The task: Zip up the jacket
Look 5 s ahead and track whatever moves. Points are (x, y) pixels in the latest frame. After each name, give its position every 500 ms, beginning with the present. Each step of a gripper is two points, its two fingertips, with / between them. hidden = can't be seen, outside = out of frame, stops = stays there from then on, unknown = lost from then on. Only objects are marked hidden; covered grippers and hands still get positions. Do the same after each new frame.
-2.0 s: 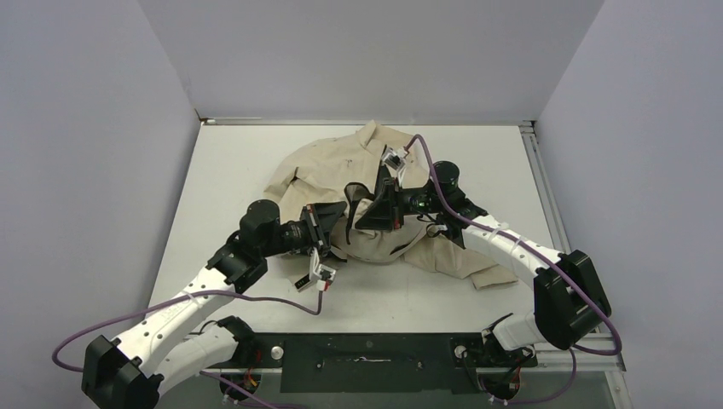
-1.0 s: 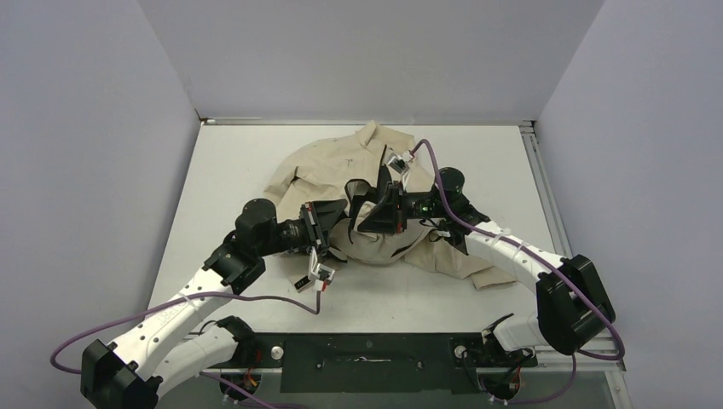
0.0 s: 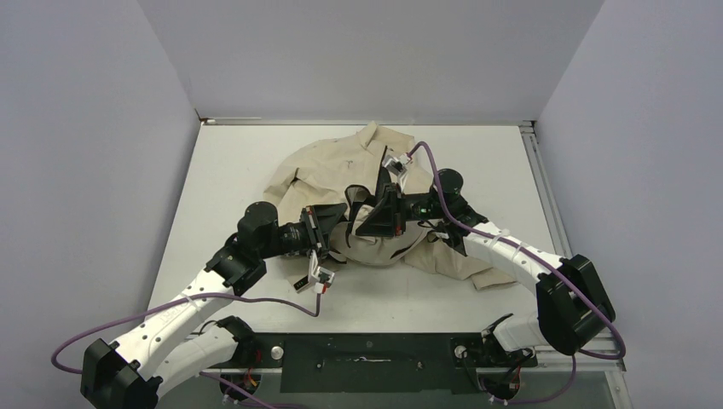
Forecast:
robot's left gripper: (346, 206)/(346, 207) (346, 207)/(346, 208) (346, 207)/(346, 208) (346, 210)/(345, 211) (345, 213)/(344, 214) (344, 219)/(343, 220) (343, 222)/(342, 223) (342, 227)/(341, 228) (343, 228)/(342, 228) (345, 222)/(341, 227) (340, 225)/(337, 244)

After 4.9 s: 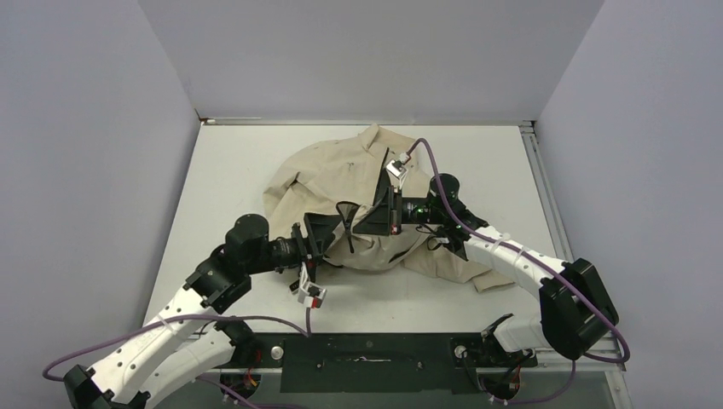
robot's left gripper: (341, 220)/(336, 235) (344, 224)/(347, 245) (328, 216)/(338, 237) (334, 212)/(345, 233) (334, 214)/(337, 219) (337, 219)/(339, 223) (339, 223)/(340, 225) (340, 230)/(341, 232) (341, 232)/(342, 234) (343, 230)/(345, 237) (340, 221)/(344, 231)

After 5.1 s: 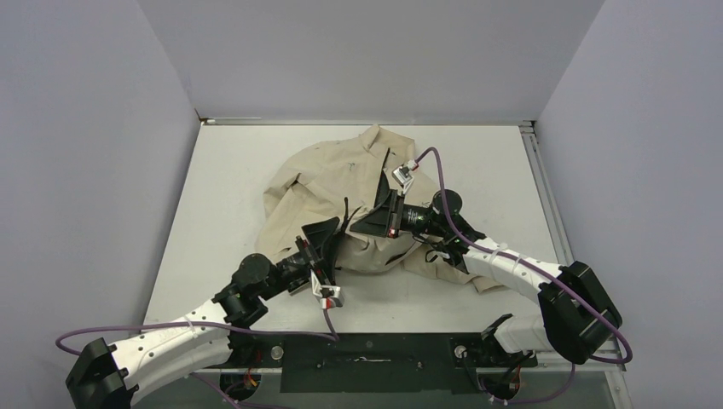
robot's left gripper: (340, 220)/(344, 232) (343, 229)/(343, 231) (336, 237)/(337, 238) (338, 250)/(338, 251) (338, 251)/(339, 252) (338, 250)/(339, 251) (339, 250)/(340, 254) (336, 235)/(340, 251) (340, 232)/(342, 243) (339, 238)/(340, 240) (338, 246)/(338, 248)
robot's right gripper: (350, 227)/(350, 228) (349, 228)/(350, 229) (345, 227)/(348, 229) (341, 211)/(352, 208) (336, 225)/(345, 222) (335, 231)/(337, 231) (342, 231)/(343, 230) (343, 222)/(345, 222) (340, 225)/(342, 225) (341, 228)/(343, 228) (340, 235)/(344, 234)

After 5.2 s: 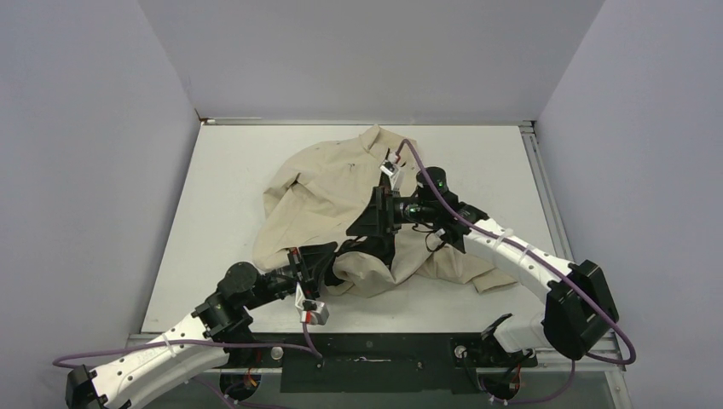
robot's right gripper: (347, 232)/(358, 229) (359, 239)/(362, 231) (352, 259)/(353, 251) (352, 252)/(353, 251) (354, 248)/(355, 247) (353, 250)/(354, 249) (356, 245)/(361, 238) (353, 241)/(353, 240) (356, 243)/(356, 242) (365, 232)/(366, 232) (372, 182)/(374, 182)

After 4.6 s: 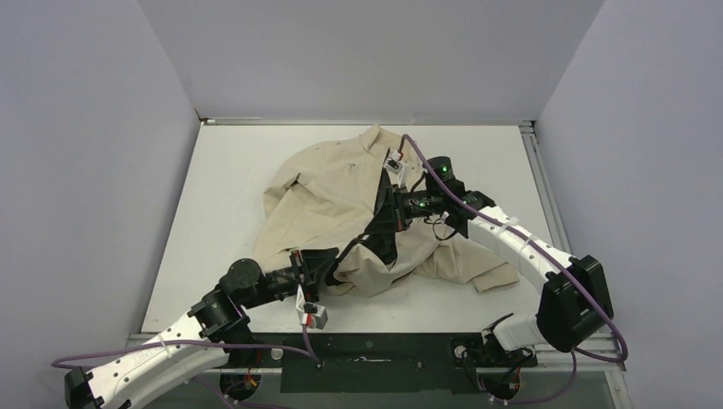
beige jacket with black zipper: (368, 216) (371, 208) (374, 202) (379, 213) (387, 197) (391, 185) (390, 192) stops
robot's left gripper: (339, 251)/(339, 252) (333, 223)/(334, 225) (311, 233)/(312, 235) (285, 239)/(285, 241) (313, 162)/(314, 164) (285, 121)/(314, 152) (276, 152)/(303, 182) (227, 201)/(259, 202) (247, 224)/(277, 228) (253, 219)/(284, 223) (240, 207)/(272, 206)
robot's right gripper: (366, 230)/(368, 230) (374, 161)/(376, 161) (417, 91)/(420, 92) (424, 107)/(426, 108) (445, 95)/(448, 96) (396, 147)/(406, 144) (390, 182)/(414, 173) (464, 189)/(494, 199) (479, 210)/(509, 221) (473, 214)/(504, 221) (468, 206)/(499, 211)

